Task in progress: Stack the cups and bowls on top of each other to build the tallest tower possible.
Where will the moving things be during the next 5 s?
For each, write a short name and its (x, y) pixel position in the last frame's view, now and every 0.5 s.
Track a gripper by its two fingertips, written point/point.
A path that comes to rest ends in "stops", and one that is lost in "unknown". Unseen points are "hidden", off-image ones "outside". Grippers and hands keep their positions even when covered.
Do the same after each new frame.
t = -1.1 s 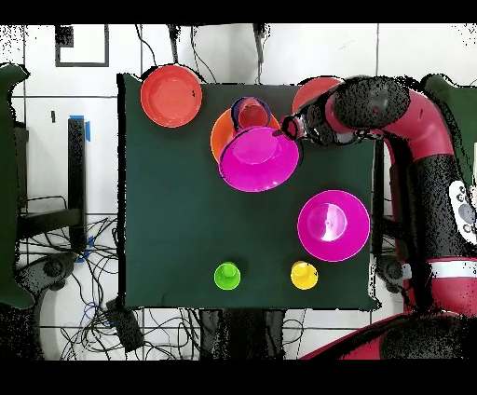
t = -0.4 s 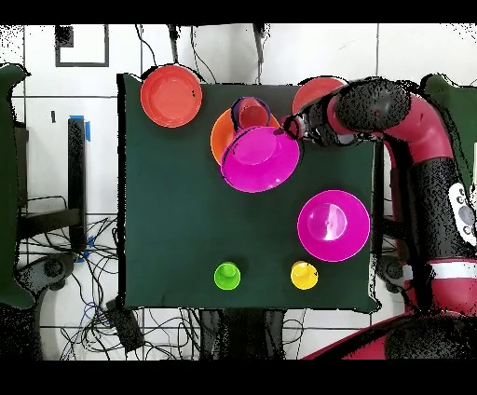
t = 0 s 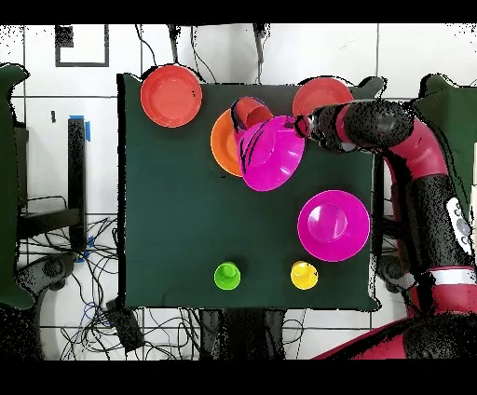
magenta bowl: (272, 153) (265, 144) (258, 140) (258, 154) (262, 155) stops
orange bowl: (246, 140) (250, 133) (250, 128) (250, 134) stops
red cup: (253, 115) (239, 115) (232, 113) (241, 115) (244, 114) stops
dark blue cup: (250, 116) (233, 116) (227, 115) (236, 116) (240, 115) stops
gripper: (287, 124)/(299, 122) (291, 126)/(293, 126) (288, 125)/(290, 125) (282, 126)/(287, 125) (275, 119)/(289, 115) (275, 120)/(289, 115) (281, 113)/(296, 106) (271, 101)/(287, 93) (251, 94)/(266, 84) (230, 91)/(245, 81) (224, 98)/(237, 89)

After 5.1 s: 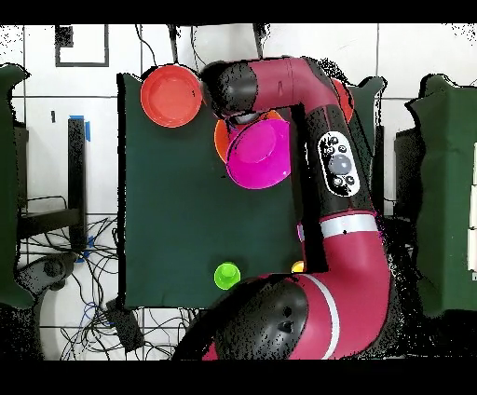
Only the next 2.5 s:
magenta bowl: (264, 154) (265, 154) (264, 156) (252, 154) (247, 153) (248, 153)
red cup: (245, 116) (251, 115) (262, 118) (265, 125) stops
dark blue cup: (241, 116) (247, 117) (260, 121) (269, 130) stops
gripper: (227, 105)/(240, 97) (241, 111)/(254, 104) (263, 114)/(277, 108) (284, 121)/(298, 115) (298, 129)/(312, 123) (290, 132)/(304, 125)

